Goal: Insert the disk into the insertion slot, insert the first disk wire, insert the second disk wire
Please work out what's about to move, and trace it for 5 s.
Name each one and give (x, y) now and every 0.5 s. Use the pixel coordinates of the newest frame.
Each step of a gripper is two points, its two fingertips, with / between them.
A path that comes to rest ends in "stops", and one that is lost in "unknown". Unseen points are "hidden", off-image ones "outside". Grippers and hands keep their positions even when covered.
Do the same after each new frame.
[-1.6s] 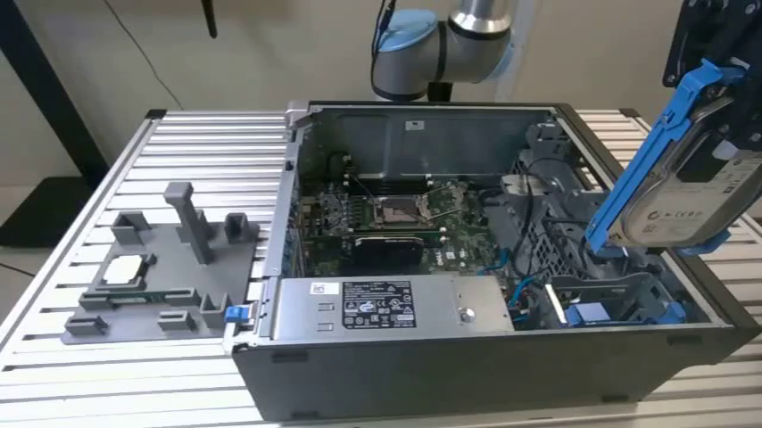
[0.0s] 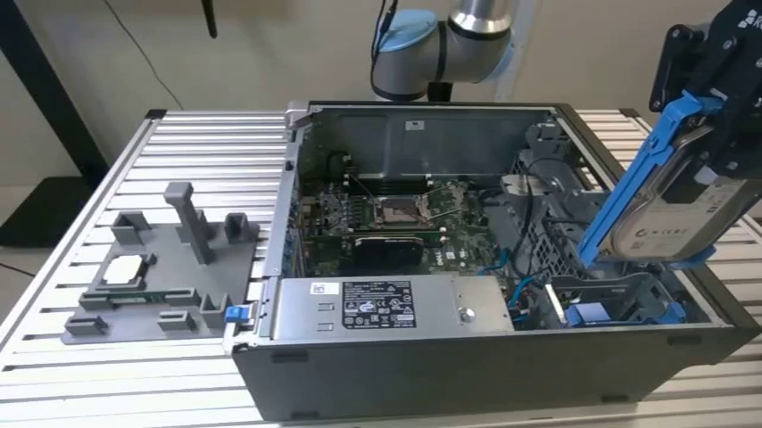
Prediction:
hard disk in blue caddy: (677, 188) (669, 200) (661, 213) (655, 223) (650, 232) (644, 239) (640, 244) (636, 249) (632, 255) (627, 260) (623, 266)
gripper: (664, 188)/(664, 188) (658, 197)/(658, 197) (650, 209)/(650, 209) (645, 217)/(645, 217) (639, 225)/(639, 225) (634, 231)/(634, 231) (630, 236)/(630, 236) (627, 239)/(627, 239) (622, 245)/(622, 245) (616, 251)/(616, 251) (612, 258)/(612, 258)

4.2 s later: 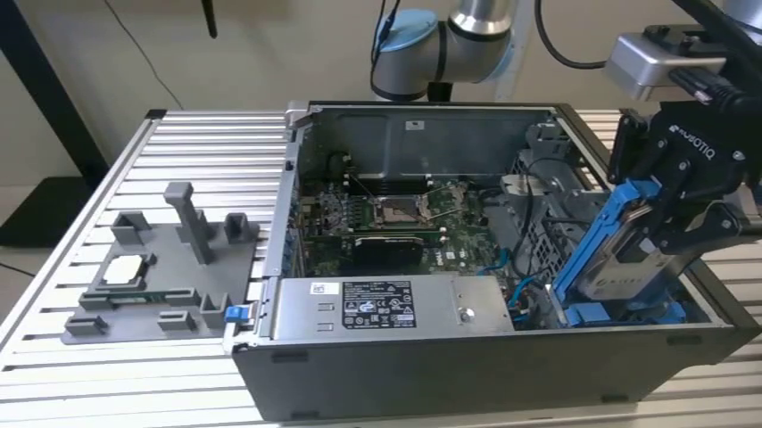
hard disk in blue caddy: (630, 257) (626, 263) (621, 269) (616, 275) (613, 280) (610, 286) (607, 292) (604, 297) stops
gripper: (619, 248)/(619, 248) (614, 254)/(614, 254) (610, 260)/(610, 260) (606, 266)/(606, 266) (604, 268)/(604, 268) (590, 226)/(637, 299) (592, 222)/(640, 295) (598, 210)/(649, 284) (599, 200)/(650, 273) (592, 191)/(639, 259) (589, 193)/(635, 260)

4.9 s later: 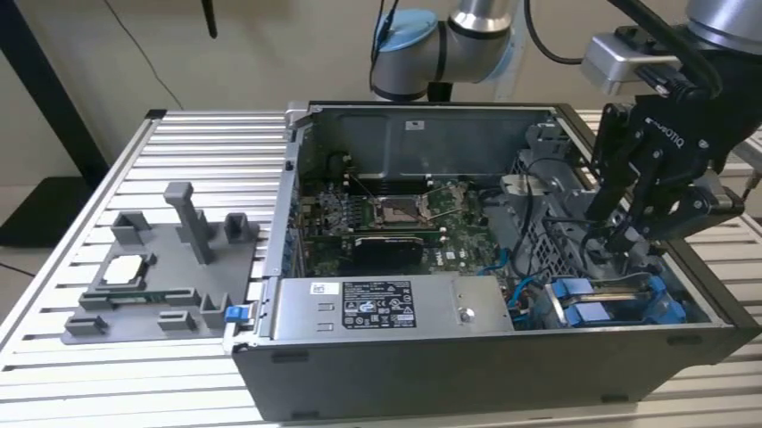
gripper: (590, 193)/(636, 260) (589, 192)/(635, 257) (586, 190)/(629, 256) (597, 226)/(597, 226) (598, 224)/(598, 224) (598, 224)/(598, 224) (598, 225)/(598, 225) (599, 225)/(599, 225) (596, 225)/(596, 225) (595, 225)/(595, 225) (583, 185)/(623, 252)

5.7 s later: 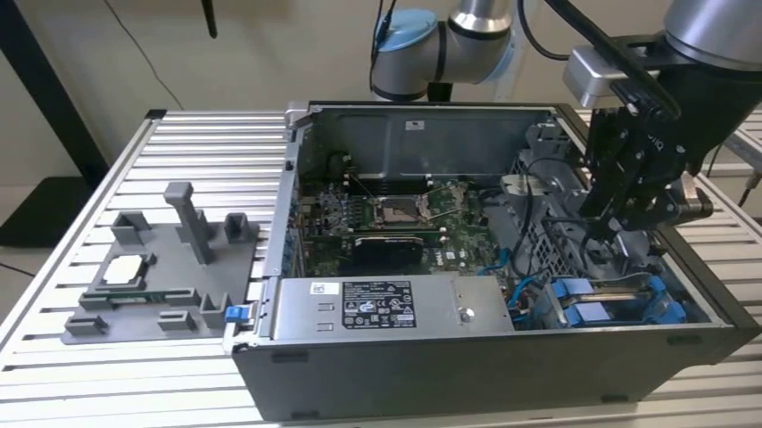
black disk cable: (569, 221) (569, 221) (570, 220) (572, 224) (575, 229) (578, 232) (579, 233) (579, 233) (581, 234) stops
gripper: (582, 185)/(621, 252) (594, 225)/(594, 225) (595, 226)/(595, 226) (599, 232)/(599, 232) (605, 242)/(605, 242) (611, 251)/(611, 251) (612, 252)/(612, 252) (612, 252)/(612, 252) (615, 255)/(615, 255) (622, 260)/(622, 260) (628, 264)/(628, 264)

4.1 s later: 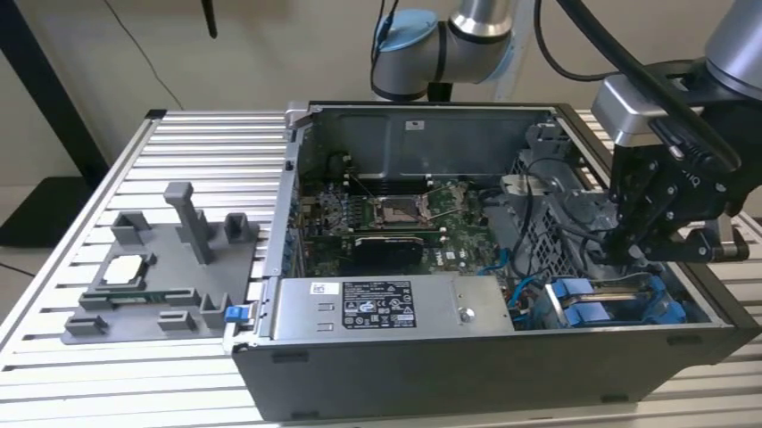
gripper: (617, 256)/(617, 256) (623, 261)/(623, 261) (629, 265)/(629, 265) (630, 266)/(630, 266) (630, 266)/(630, 266) (631, 268)/(631, 268) (633, 270)/(633, 270) stops

